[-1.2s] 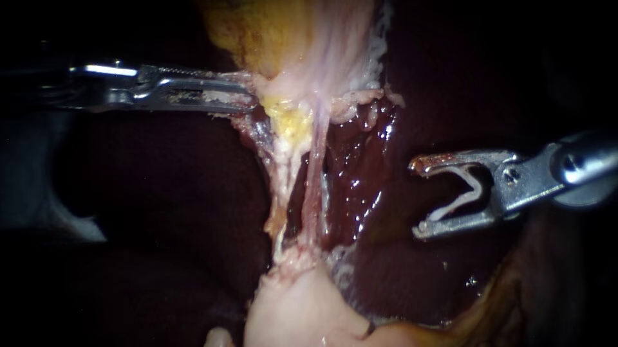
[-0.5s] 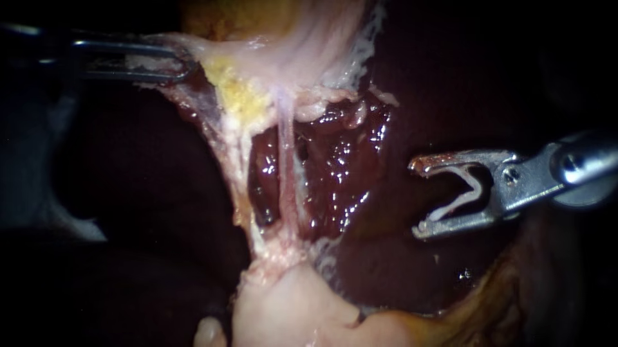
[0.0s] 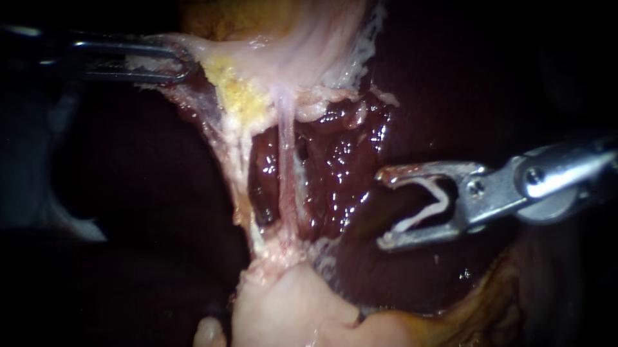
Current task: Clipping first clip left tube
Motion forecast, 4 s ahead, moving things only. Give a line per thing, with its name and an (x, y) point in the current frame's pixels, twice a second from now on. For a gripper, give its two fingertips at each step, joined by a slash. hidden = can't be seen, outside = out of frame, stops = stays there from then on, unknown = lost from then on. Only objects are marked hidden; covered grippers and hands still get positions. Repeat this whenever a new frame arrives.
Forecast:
white surgical clip: (423, 202) (360, 216) (314, 219) (291, 218) (260, 238) (239, 257) (226, 268) (212, 278) (204, 284)
gallbladder with tubes: (272, 64) (273, 65) (274, 66) (274, 67) (274, 67) (274, 69) (271, 73) (267, 78) (265, 81)
right gripper: (378, 175)/(380, 243) (319, 190)/(318, 255) (274, 196)/(273, 258) (250, 197)/(250, 256) (224, 218)/(222, 274) (205, 236)/(202, 293) (193, 252)/(189, 299) (181, 270)/(176, 301) (174, 280)/(168, 302)

